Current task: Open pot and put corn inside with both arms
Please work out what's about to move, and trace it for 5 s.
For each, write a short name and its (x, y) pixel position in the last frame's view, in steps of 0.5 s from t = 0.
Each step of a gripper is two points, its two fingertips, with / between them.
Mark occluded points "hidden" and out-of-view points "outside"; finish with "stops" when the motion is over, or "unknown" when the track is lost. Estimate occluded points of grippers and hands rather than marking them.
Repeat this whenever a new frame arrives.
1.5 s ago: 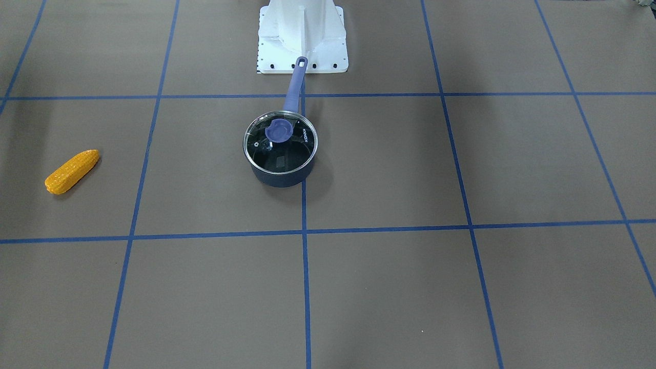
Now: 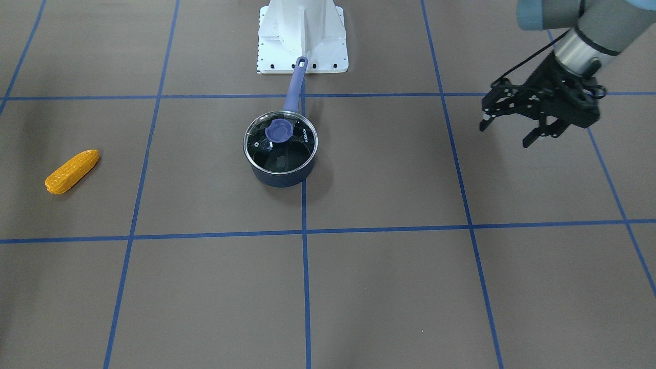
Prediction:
glass lid with blue knob: (280, 141) (280, 141) (280, 141) (280, 141) (280, 141) (280, 141) (280, 141) (281, 140) (307, 140) (366, 141) (430, 147)
robot's left gripper: (524, 145)/(483, 130) (399, 133)/(358, 124) (320, 134)/(280, 127) (298, 141)/(261, 133) (299, 144)/(262, 135) (298, 143)/(262, 134) (296, 141)/(261, 132) (291, 143)/(266, 137) (294, 133)/(270, 125) (363, 137)/(340, 126) (460, 153)/(437, 140)

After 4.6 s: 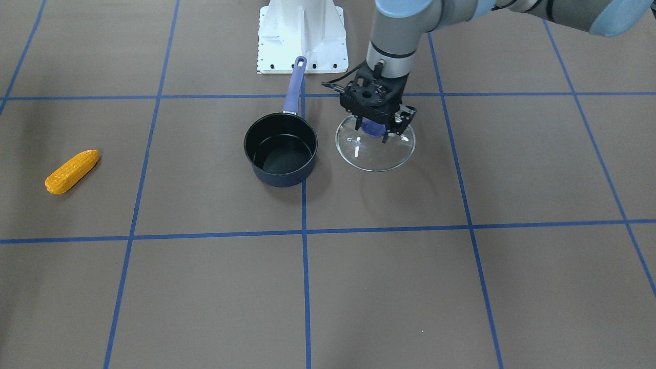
glass lid with blue knob: (375, 141) (441, 148) (506, 155) (532, 162) (527, 167) stops
robot's left gripper: (381, 141)/(357, 130) (471, 154)/(448, 140) (538, 160)/(517, 146) (541, 170)/(522, 155) (541, 172)/(520, 155) (600, 174)/(563, 153) outside outside stops
robot's right gripper: outside outside outside outside outside outside outside (61, 164)/(18, 163) (71, 179)/(36, 174) (79, 192)/(49, 187) (84, 193)/(67, 190)

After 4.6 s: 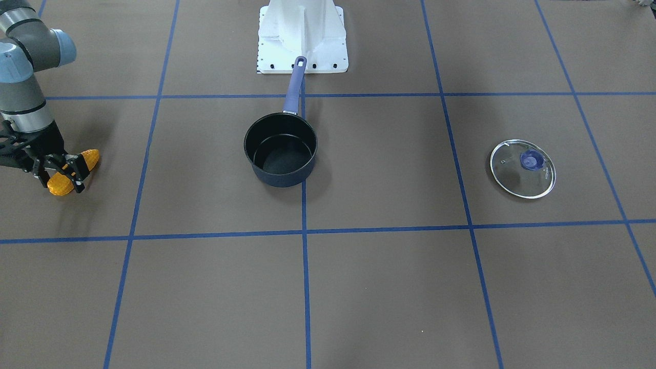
yellow corn cob: (73, 172) (84, 172) (137, 166) (212, 157) (287, 148) (286, 154) stops
robot's right gripper: (80, 193)/(50, 188) (89, 192)/(72, 190) (166, 199)/(148, 202) (262, 171)/(246, 176) (291, 152)/(262, 161) (267, 152)/(229, 158) (143, 201)/(94, 204) outside outside outside outside

